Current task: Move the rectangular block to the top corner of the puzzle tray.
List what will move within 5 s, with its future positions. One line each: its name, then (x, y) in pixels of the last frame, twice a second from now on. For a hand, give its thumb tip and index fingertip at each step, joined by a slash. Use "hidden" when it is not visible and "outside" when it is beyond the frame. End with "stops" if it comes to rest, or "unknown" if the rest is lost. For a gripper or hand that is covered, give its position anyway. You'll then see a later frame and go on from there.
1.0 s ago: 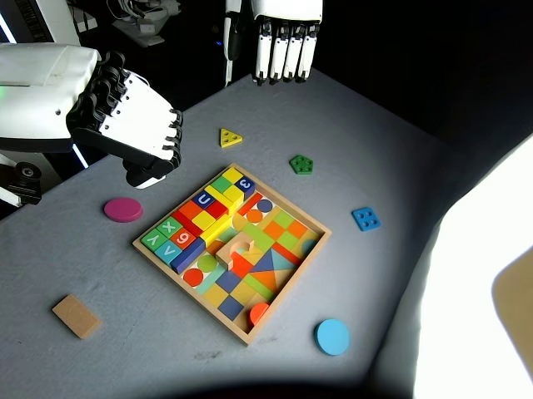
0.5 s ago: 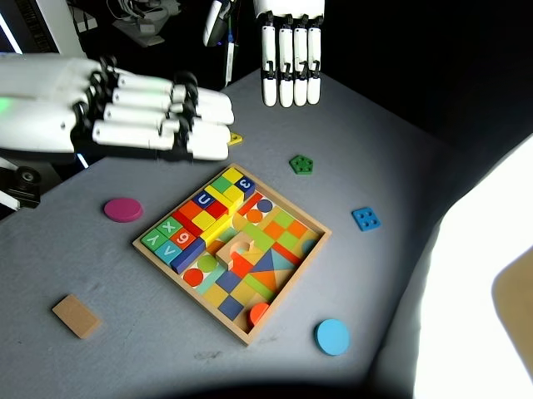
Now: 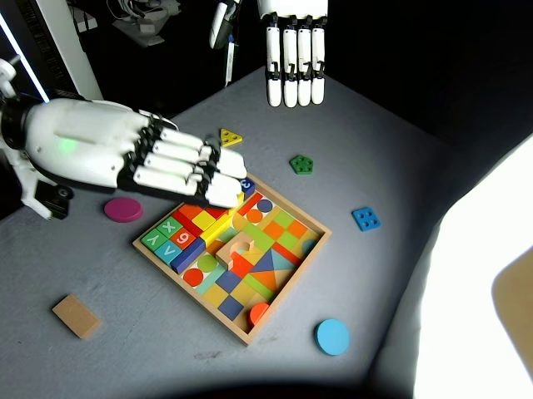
wooden arch block: (235, 250) (235, 250) (235, 250) (235, 250) hidden hidden hidden hidden (252, 293) (253, 304) (255, 306)
left white robot hand: (177, 130)/(227, 158) (210, 161)/(236, 219) (219, 170)/(237, 232) (223, 179)/(235, 239) (220, 182)/(234, 241) (218, 184)/(233, 243) (219, 194)/(234, 255) (221, 209)/(237, 269) (223, 227)/(241, 283) (224, 238)/(243, 295) (226, 242)/(245, 298)

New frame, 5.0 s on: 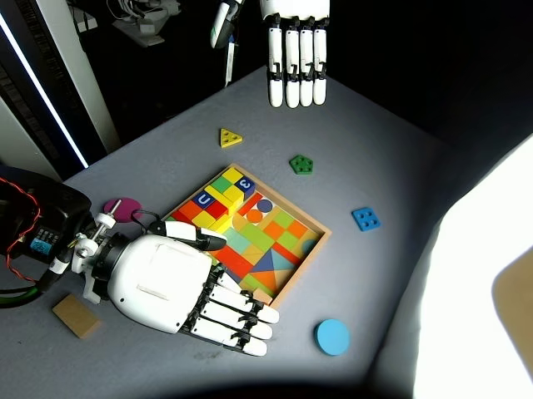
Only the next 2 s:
left white robot hand: (226, 242)/(245, 298) (225, 240)/(246, 297) (227, 244)/(247, 301) (225, 246)/(245, 310) (224, 247)/(243, 318)

